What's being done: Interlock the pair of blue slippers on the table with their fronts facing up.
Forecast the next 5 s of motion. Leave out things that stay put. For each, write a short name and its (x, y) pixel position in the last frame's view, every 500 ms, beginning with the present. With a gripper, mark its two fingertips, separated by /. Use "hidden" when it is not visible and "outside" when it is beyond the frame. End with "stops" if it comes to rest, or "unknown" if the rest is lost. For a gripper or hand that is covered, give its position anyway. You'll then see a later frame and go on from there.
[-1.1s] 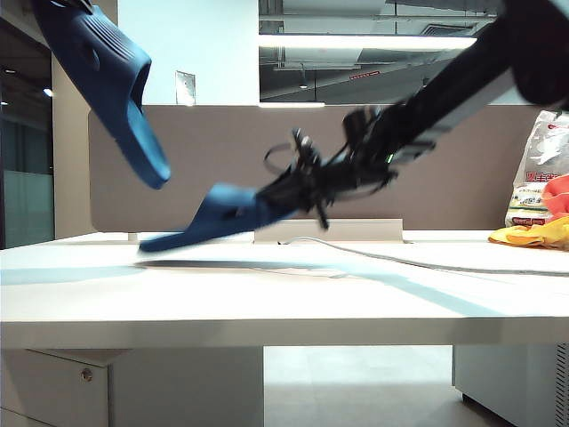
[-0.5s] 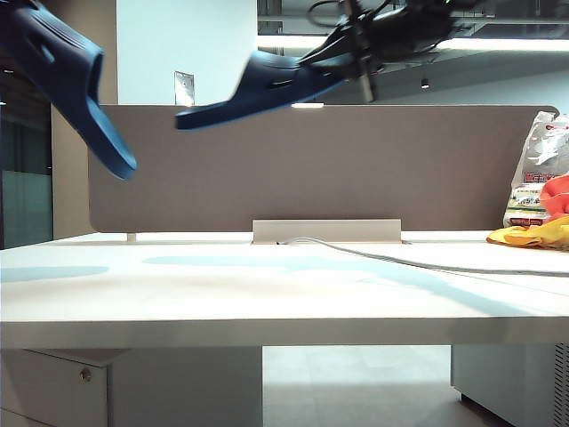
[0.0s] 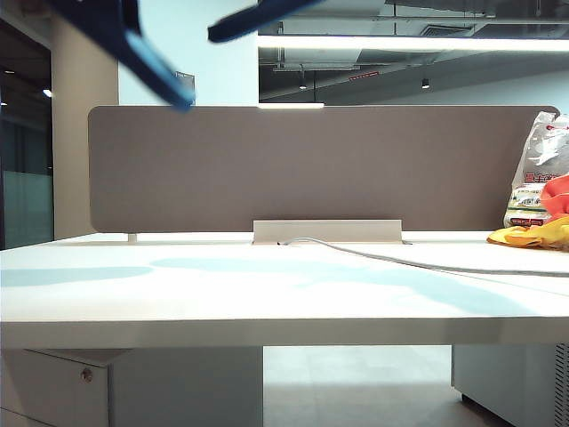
blue slipper: (102, 20) (80, 48) (56, 60) (94, 97) (168, 143) (196, 155) (211, 155) (217, 159) (218, 139) stops
blue slipper: (286, 2) (335, 3) (410, 19) (400, 82) (374, 106) (355, 101) (344, 108) (336, 126) (332, 127) (313, 141) (302, 143)
robot's left gripper: outside outside outside outside (132, 59)/(134, 57) (154, 80)/(156, 78) (170, 83)/(171, 79) (173, 91)/(174, 87) (168, 64)/(168, 60) (175, 66)/(174, 62) (175, 67)/(175, 62)
robot's right gripper: outside outside outside (448, 26)/(449, 28) (423, 60)/(424, 62) (408, 67)/(408, 69) (407, 58)/(407, 60) (390, 97)/(390, 98) (393, 114)/(394, 115) (364, 140)/(364, 142) (342, 133)/(355, 166)

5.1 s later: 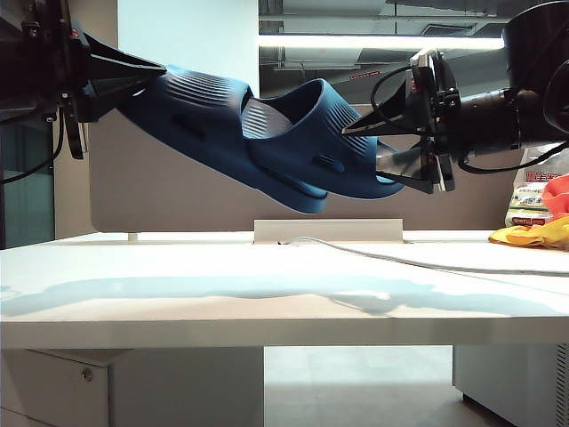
blue slipper: (218, 136) (218, 165) (172, 265) stops
blue slipper: (300, 143) (308, 176) (260, 227) stops
robot's left gripper: (175, 67)/(175, 62) (172, 83)/(172, 79) (166, 130)/(167, 127) (70, 42)/(71, 39) outside outside outside outside outside outside outside
robot's right gripper: (343, 134)/(355, 164) (386, 105)/(394, 143) (399, 97)/(403, 119) outside outside outside outside outside outside outside outside

